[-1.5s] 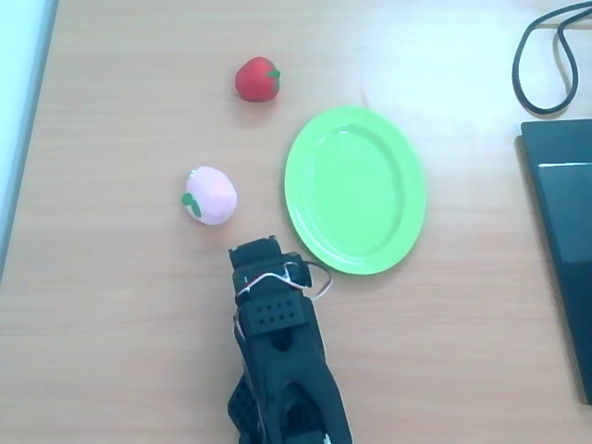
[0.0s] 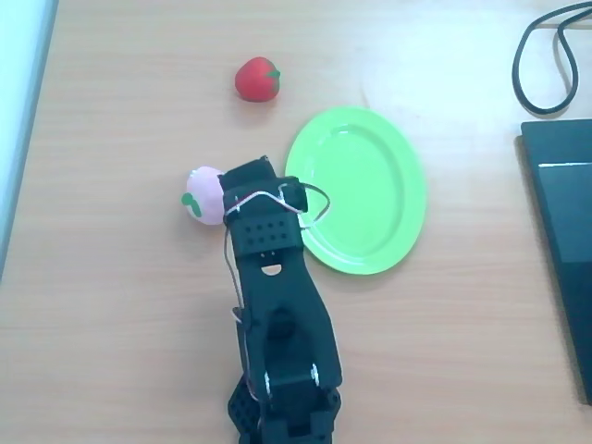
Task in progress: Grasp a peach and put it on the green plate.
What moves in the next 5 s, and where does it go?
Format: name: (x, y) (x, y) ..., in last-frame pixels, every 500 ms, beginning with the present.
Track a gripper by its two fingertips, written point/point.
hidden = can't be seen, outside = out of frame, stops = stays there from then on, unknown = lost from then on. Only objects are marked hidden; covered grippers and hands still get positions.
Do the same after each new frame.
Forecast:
black robot gripper: (248, 192)/(250, 199) (236, 184)/(238, 192) (225, 174)/(229, 188) (217, 154)/(228, 194) (212, 144)/(227, 200) (212, 148)/(227, 206) (212, 152)/(227, 212) (208, 159)/(223, 216) (206, 172)/(219, 220) (207, 177)/(218, 219) (206, 167)/(218, 209)

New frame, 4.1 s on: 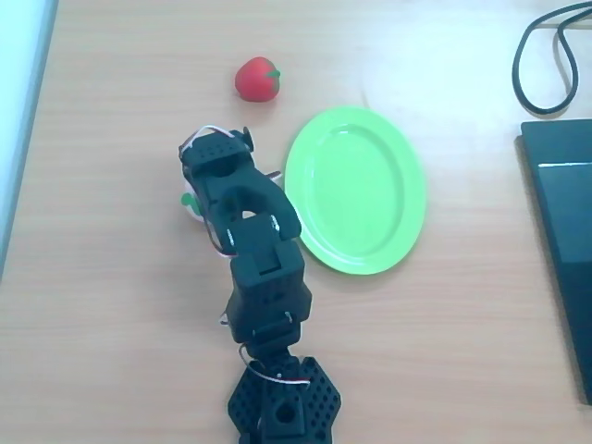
pink toy peach: (210, 195) (210, 195) (208, 182) (246, 151) hidden hidden hidden (364, 161) stops
black robot gripper: (206, 176)/(218, 220) (207, 178)/(218, 219) (205, 165)/(217, 206) (249, 133)/(253, 175) (304, 128)/(300, 171) (354, 135)/(343, 177) (362, 135)/(347, 185) (346, 121)/(334, 178) (309, 110)/(304, 160) (277, 144)/(277, 175) (253, 180)/(256, 192)

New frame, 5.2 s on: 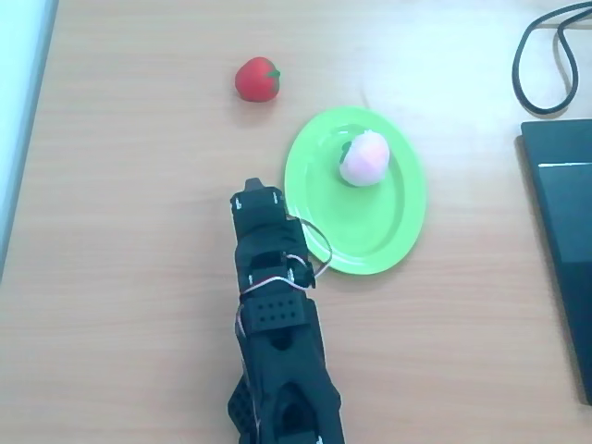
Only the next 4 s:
black robot gripper: (253, 179)/(254, 187) (253, 181)/(254, 188) (261, 219)/(262, 226) (264, 236)/(265, 242) (267, 253)/(267, 258) (268, 263)/(269, 268) stops

